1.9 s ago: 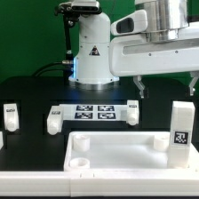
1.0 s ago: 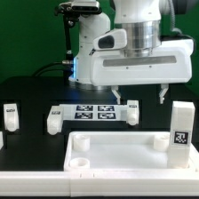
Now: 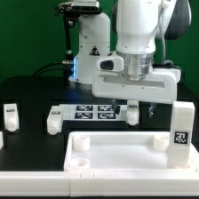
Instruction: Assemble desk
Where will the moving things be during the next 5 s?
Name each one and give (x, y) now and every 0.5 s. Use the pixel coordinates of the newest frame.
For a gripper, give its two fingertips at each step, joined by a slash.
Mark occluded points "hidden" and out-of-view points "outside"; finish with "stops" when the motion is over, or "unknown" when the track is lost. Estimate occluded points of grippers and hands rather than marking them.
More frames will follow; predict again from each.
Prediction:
white desk leg: (133, 112) (137, 111) (157, 109) (161, 112) (160, 114) (156, 117) (150, 118) (145, 119) (146, 121) stops
gripper: (120, 113)/(147, 115) (122, 115)/(142, 117) (157, 111)/(169, 111) (163, 114)/(173, 112) (175, 117)/(179, 114) (175, 118)/(171, 114) (171, 118)/(164, 114) (159, 117)/(149, 113) (159, 118)/(145, 113) (163, 111)/(147, 101) (160, 113)/(149, 103)

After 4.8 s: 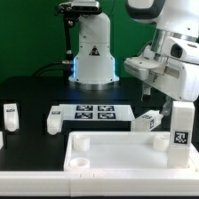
gripper: (163, 113)/(148, 103) (151, 112)/(150, 104) (135, 110)/(151, 105) (133, 109)/(157, 108) (132, 109)/(162, 113) (131, 110)/(159, 115) (126, 109)/(154, 112) (130, 114)/(153, 121) (128, 117)/(151, 125) (131, 123)/(155, 130) (135, 124)/(149, 129)

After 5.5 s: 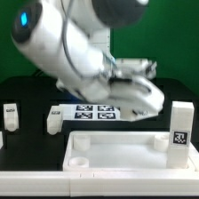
white desk leg: (138, 110) (132, 109) (130, 98) (105, 99) (81, 106) (77, 113) (78, 120) (79, 127) (77, 131) (75, 132) (75, 132)
white desk top: (129, 151) (129, 151) (129, 151) (129, 151) (129, 151) (129, 151) (129, 151) (129, 151) (127, 151) (125, 151) (125, 151)
white desk leg: (181, 136) (181, 136) (181, 136) (181, 136) (181, 136) (180, 135) (180, 135) (180, 135) (178, 135) (176, 135) (176, 135)
gripper: (127, 111)/(138, 113) (119, 106)/(131, 106) (117, 78)/(133, 76) (97, 79)/(115, 77) (75, 82)/(94, 81) (69, 93)/(87, 94) (71, 101)/(89, 102) (70, 105)/(88, 106) (66, 109)/(85, 111) (61, 108)/(101, 107) (54, 115)/(93, 112)

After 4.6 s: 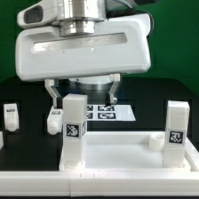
white desk leg: (75, 132) (75, 132) (73, 131) (75, 131) (77, 131) (77, 131) (76, 132) (81, 132) (80, 132) (80, 133) (80, 134)
white desk top: (125, 151) (125, 151) (125, 151) (128, 151) (131, 151) stops
white desk leg: (176, 135) (176, 135) (177, 135) (180, 135) (183, 135) stops
gripper: (63, 108)/(104, 106) (53, 114)/(92, 112) (64, 114)/(81, 114) (73, 114)/(80, 118) (74, 114)/(82, 117) (58, 115)/(97, 116) (58, 116)/(100, 112) (70, 115)/(88, 115) (68, 115)/(77, 118) (68, 115)/(70, 119) (74, 114)/(68, 119)

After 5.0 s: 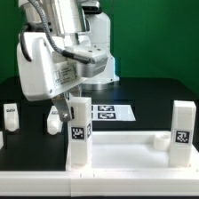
gripper: (74, 114)/(68, 119) (75, 113)/(94, 120) (63, 117)/(102, 116) (73, 116)/(87, 118) (81, 116)/(81, 121) (76, 116)/(84, 122) (66, 116)/(94, 119) (64, 117)/(98, 116) (71, 116)/(84, 118) (80, 116)/(78, 120) (74, 117)/(86, 123)

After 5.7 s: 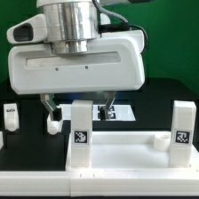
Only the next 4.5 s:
gripper: (60, 120)/(100, 120) (70, 119)/(86, 120) (77, 118)/(81, 122) (77, 117)/(77, 123) (67, 115)/(90, 122) (63, 115)/(104, 115) (72, 114)/(89, 117) (83, 113)/(84, 118) (85, 113)/(77, 118) (98, 97)/(85, 106)

